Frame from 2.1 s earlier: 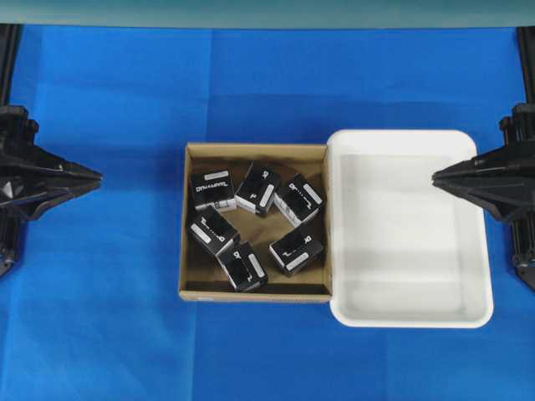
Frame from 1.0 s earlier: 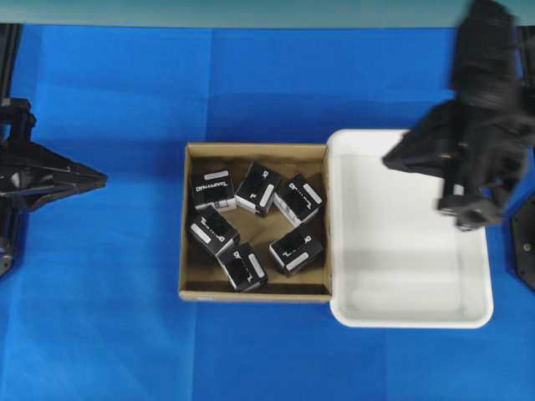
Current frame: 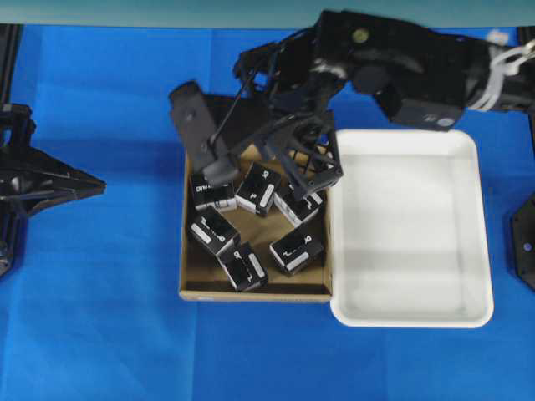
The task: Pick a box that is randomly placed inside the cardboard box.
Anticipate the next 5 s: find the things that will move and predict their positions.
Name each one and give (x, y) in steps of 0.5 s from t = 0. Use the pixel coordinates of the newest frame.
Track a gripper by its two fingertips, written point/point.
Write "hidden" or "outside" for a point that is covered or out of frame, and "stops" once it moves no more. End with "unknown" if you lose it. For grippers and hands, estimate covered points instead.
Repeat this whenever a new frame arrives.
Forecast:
small black box with white labels: (258, 189) hidden hidden hidden hidden hidden (272, 172) (323, 139) (369, 133) (368, 158) (365, 167)
robot's left gripper: (86, 175)/(86, 175) (85, 176)/(85, 176) (85, 177)/(85, 177) (86, 177)/(86, 177) (87, 177)/(87, 177) (85, 176)/(85, 176) (86, 176)/(86, 176) (87, 176)/(87, 176) (87, 177)/(87, 177) (88, 182)/(88, 182) (93, 184)/(93, 184)
robot's right gripper: (264, 156)/(264, 155) (254, 178)/(252, 175) (278, 190)/(234, 150) (282, 211)/(238, 177) (276, 214)/(233, 181) (270, 211)/(242, 186) (274, 195)/(251, 159) (336, 156)/(324, 111) (371, 154)/(368, 113) (362, 179)/(363, 144) (354, 188)/(355, 155)

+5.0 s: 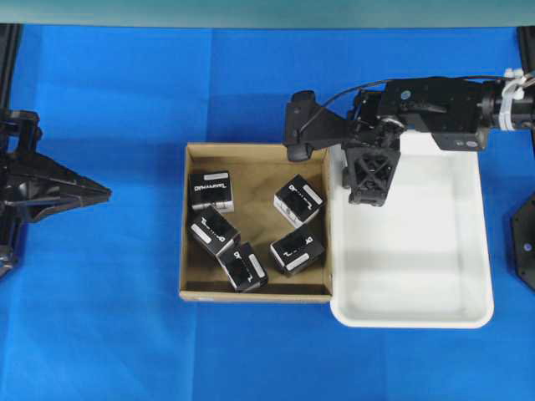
robot's left gripper: (93, 184)/(93, 184) (93, 184)/(93, 184) (93, 184)/(93, 184) (93, 184)/(93, 184) (93, 184)/(93, 184) (74, 177)/(74, 177) (46, 172)/(46, 172) (41, 171)/(41, 171) stops
robot's right gripper: (354, 188)/(355, 155) (353, 187)/(359, 149) (345, 184)/(354, 132) (330, 152)/(348, 95) (313, 168)/(329, 107) (388, 197)/(388, 121) (423, 212)/(420, 138) (433, 229)/(425, 151) (446, 243)/(434, 164) (450, 244)/(437, 165) (457, 242)/(444, 162)

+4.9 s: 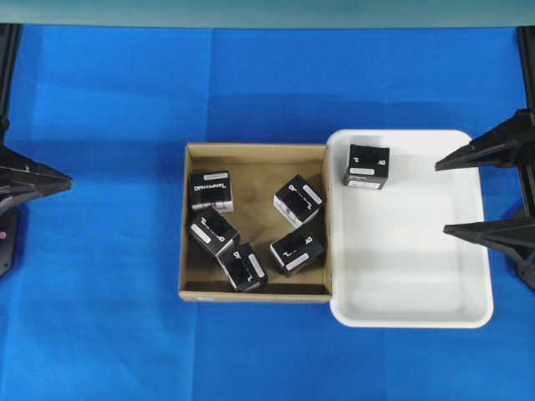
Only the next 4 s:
robot's right gripper: (455, 242)/(442, 162) (469, 242)/(455, 163) (476, 241)/(462, 161) (479, 241)/(465, 161) (479, 241)/(464, 162) stops

